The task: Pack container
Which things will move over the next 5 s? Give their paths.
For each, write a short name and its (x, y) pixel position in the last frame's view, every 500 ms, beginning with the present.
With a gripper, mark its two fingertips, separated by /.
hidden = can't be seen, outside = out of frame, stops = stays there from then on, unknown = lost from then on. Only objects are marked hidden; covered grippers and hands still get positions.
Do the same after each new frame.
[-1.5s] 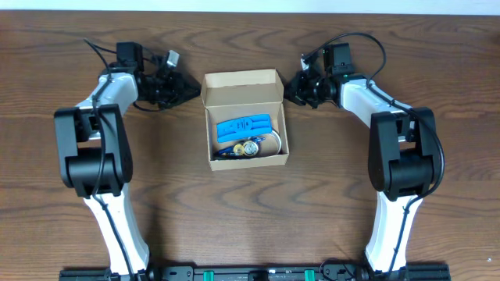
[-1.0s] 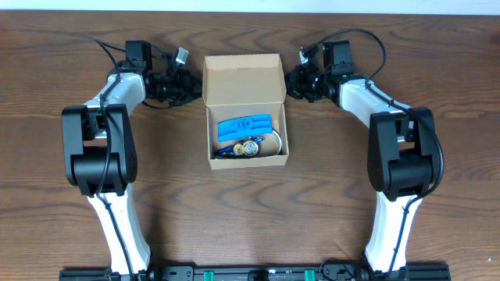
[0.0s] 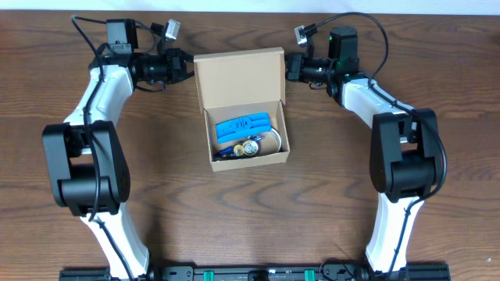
cardboard box with hinged lid: (243, 110) (245, 123) (248, 135) stops
robot's left gripper: (207, 64)/(207, 64) (204, 80)/(204, 79) (203, 110)/(203, 110) (202, 129)/(202, 129) (212, 159)/(212, 159) (213, 163)/(214, 163) (206, 145)/(206, 145) (217, 150)/(217, 150) (201, 157)/(202, 157) (190, 208)/(191, 208) (175, 196)/(209, 216)
robot's right gripper: (267, 65)/(267, 65) (271, 77)/(271, 77) (274, 103)/(274, 103) (283, 117)/(283, 117) (280, 141)/(280, 141) (281, 147)/(281, 147) (281, 137)/(281, 137) (282, 137)/(282, 137) (292, 131)/(292, 131) (298, 192)/(299, 191) (289, 211)/(321, 193)

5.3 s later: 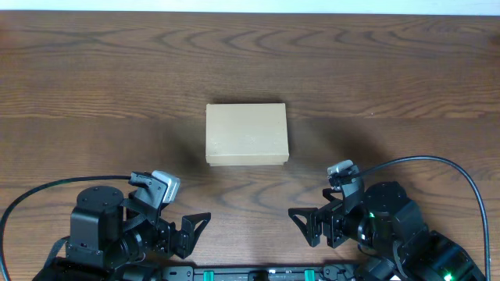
robot's left gripper: (175, 196)/(209, 216) (152, 172)/(190, 184) (151, 178)/(187, 185) stops
robot's right gripper: (289, 211)/(321, 193) (289, 211)/(321, 193) (289, 211)/(321, 193) (289, 211)/(321, 193) (289, 211)/(321, 193) (299, 196)/(334, 176) stops

